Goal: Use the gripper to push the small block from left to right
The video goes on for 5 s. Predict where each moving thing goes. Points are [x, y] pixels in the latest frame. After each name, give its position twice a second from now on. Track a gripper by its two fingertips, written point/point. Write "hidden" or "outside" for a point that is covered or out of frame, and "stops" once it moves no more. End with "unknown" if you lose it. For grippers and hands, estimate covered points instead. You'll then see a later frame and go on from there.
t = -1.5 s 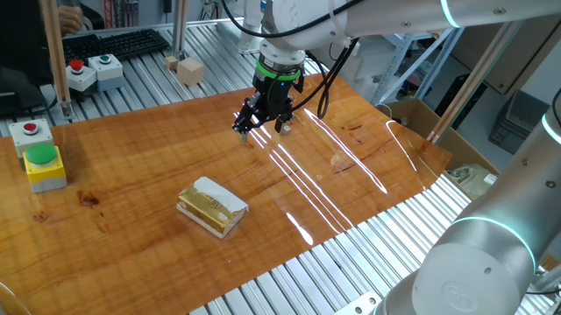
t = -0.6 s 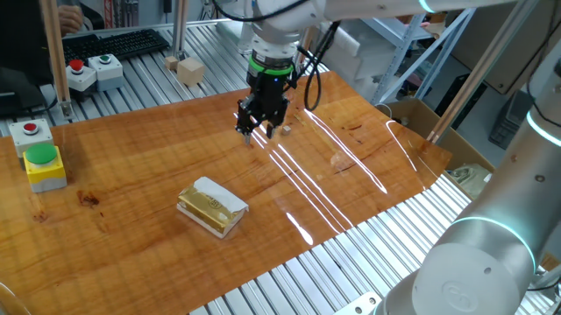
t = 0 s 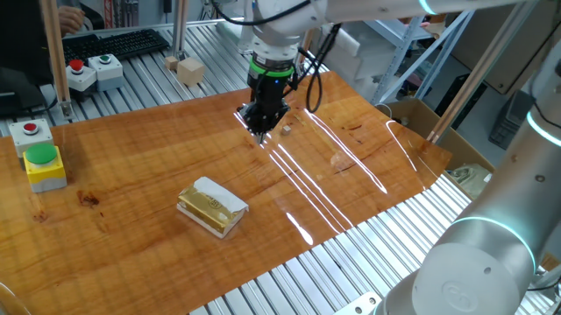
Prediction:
gripper: [257, 144]/[260, 142] [258, 144]/[261, 144] [258, 144]/[260, 143] [258, 144]/[260, 143] [258, 144]/[260, 143] [267, 144]/[267, 144] [278, 146]/[278, 146] [282, 140]/[282, 140] [286, 139]/[286, 139] [288, 131]/[288, 131] [289, 134]/[289, 134]

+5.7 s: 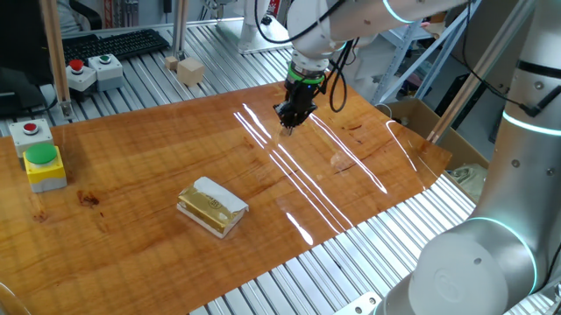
gripper: [288, 133]/[288, 133] [288, 133]/[288, 133] [292, 130]/[292, 130] [298, 126]/[298, 126] [299, 126]/[299, 126] [299, 129]/[299, 129] [298, 131]/[298, 131] [297, 131]/[297, 131] stops

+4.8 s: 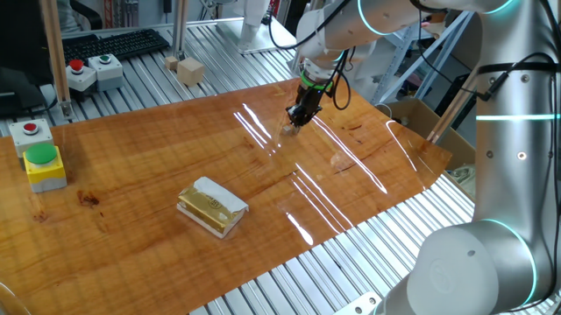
small wooden block: [286, 129] [284, 129] [275, 132] [274, 132] [273, 132] [273, 132] [267, 134] [262, 135] [255, 136] [252, 137] [249, 138]
gripper: [295, 131]/[295, 131] [290, 131]/[290, 131] [283, 134]/[283, 134] [283, 134]/[283, 134] [285, 132]/[285, 132] [280, 129]/[280, 129] [274, 132]/[274, 132] [267, 136]/[267, 136] [259, 138]/[259, 138] [252, 142]/[252, 142] [253, 142]/[253, 142]

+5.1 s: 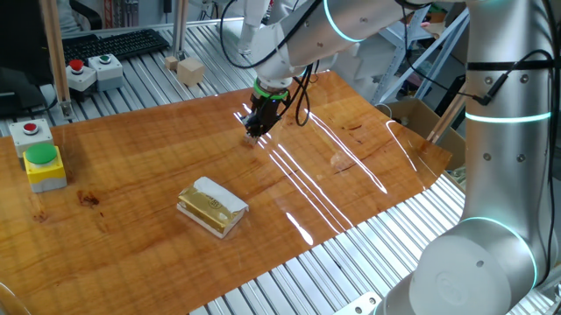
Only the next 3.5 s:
gripper: [254, 142]/[254, 142] [258, 140]/[258, 140] [258, 136]/[258, 136] [253, 139]/[253, 139] [251, 139]/[251, 139] [254, 142]/[254, 142] [284, 144]/[284, 144] [305, 149]/[305, 149]

